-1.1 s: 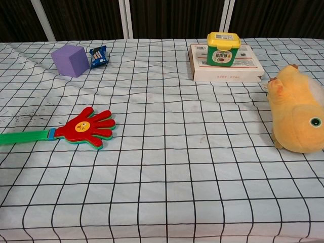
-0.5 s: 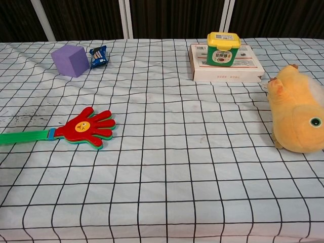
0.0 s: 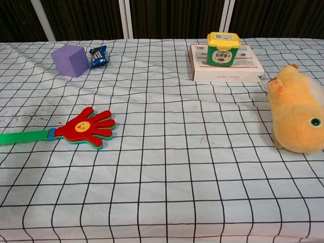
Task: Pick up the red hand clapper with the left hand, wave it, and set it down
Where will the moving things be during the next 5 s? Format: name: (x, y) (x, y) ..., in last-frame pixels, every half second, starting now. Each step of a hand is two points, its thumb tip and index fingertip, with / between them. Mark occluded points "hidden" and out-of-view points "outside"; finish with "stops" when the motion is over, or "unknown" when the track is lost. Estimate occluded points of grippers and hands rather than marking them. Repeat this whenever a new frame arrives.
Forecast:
red hand clapper with green handle: (67, 130) (67, 130) (67, 130) (68, 130) (69, 129) (71, 123) (71, 98) (85, 72) (76, 28) (40, 48) (49, 38)
left robot hand: outside (30, 136)/(33, 111) (45, 140)/(46, 119) (53, 140)/(55, 123) (57, 139)/(59, 124) (58, 129)/(62, 117) (59, 105)/(61, 93) (71, 80)/(74, 67) (60, 41)/(64, 22) (23, 55)/(27, 38) (31, 39)/(35, 32)

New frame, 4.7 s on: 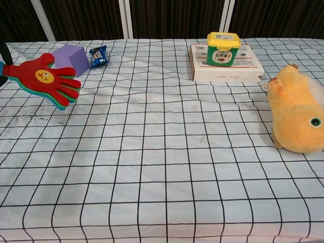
red hand clapper with green handle: (24, 75) (65, 13) (58, 22) (33, 58) hidden hidden (36, 56) (66, 55) (81, 82) (67, 116) (59, 131)
left robot hand: (7, 77)/(11, 64) (48, 13)/(52, 11) (39, 26)/(40, 9) (13, 60)/(17, 44) (26, 29)/(31, 22) (26, 25)/(31, 19) (16, 58)/(21, 43) (47, 58)/(53, 44) (62, 84)/(69, 71) (46, 117)/(57, 94) (18, 121)/(30, 69)

